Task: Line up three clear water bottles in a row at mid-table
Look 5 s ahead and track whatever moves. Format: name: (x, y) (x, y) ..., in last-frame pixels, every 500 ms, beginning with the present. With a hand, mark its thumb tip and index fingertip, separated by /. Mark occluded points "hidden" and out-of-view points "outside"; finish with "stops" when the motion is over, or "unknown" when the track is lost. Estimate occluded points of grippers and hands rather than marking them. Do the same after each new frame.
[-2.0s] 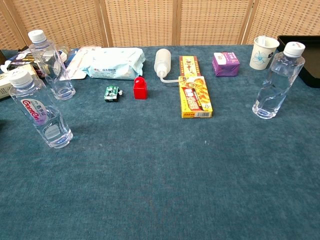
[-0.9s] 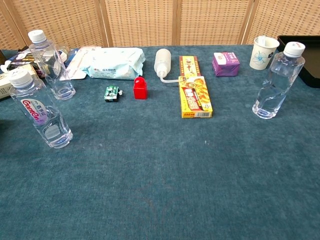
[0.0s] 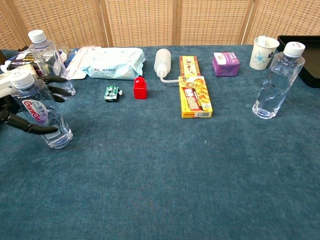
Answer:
clear water bottle: (42, 109) (49, 83) (95, 77) (121, 92) (126, 104) (116, 105) stops
left robot hand: (58, 130)/(67, 80) (70, 97)/(74, 75) (112, 94)/(118, 71) (137, 109)/(144, 84) (138, 120)/(149, 84) (115, 118)/(124, 56) (74, 113)/(90, 44) outside outside outside outside

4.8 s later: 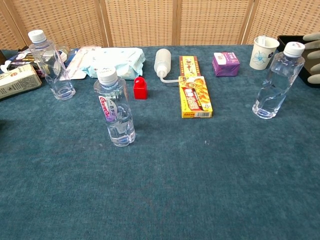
clear water bottle: (279, 80) (279, 80) (278, 80) (280, 75) (277, 75) (253, 89) (221, 91) (206, 97) (193, 101) (187, 103) (188, 103)
right robot hand: (308, 79)/(303, 38) (282, 88)/(279, 49) (274, 83)/(275, 57) (270, 79)/(274, 58) (265, 84)/(269, 59) (241, 100)/(245, 71) (209, 104)/(214, 74) (195, 109)/(198, 79) (182, 112)/(185, 83) (176, 114)/(178, 85) (177, 114)/(176, 87)

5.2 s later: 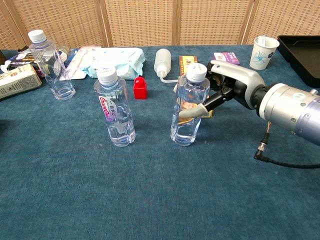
clear water bottle: (190, 104) (182, 101) (186, 101) stops
clear water bottle: (51, 65) (51, 65) (51, 65) (51, 65) (51, 65) (51, 65) (51, 65) (51, 65) (52, 64) (51, 62) (36, 65)
left robot hand: outside outside outside outside outside outside (23, 75)/(23, 28) (43, 81)/(44, 41) (60, 80)/(57, 49) (59, 73)/(58, 52) (44, 79)/(52, 60)
right robot hand: (179, 115)/(174, 89) (185, 113)/(178, 77) (196, 115)/(189, 64) (229, 109)/(210, 57) outside outside outside outside outside outside outside

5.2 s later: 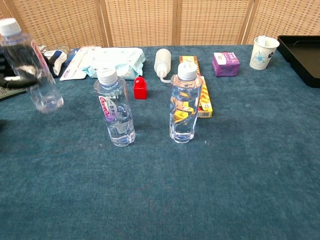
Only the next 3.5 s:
clear water bottle: (30, 67) (44, 95) (55, 107) stops
left robot hand: (38, 82)/(50, 62) (51, 112)/(70, 90) (61, 125)/(80, 101) (61, 129)/(80, 97) (54, 134)/(75, 82) (43, 136)/(67, 76) outside outside

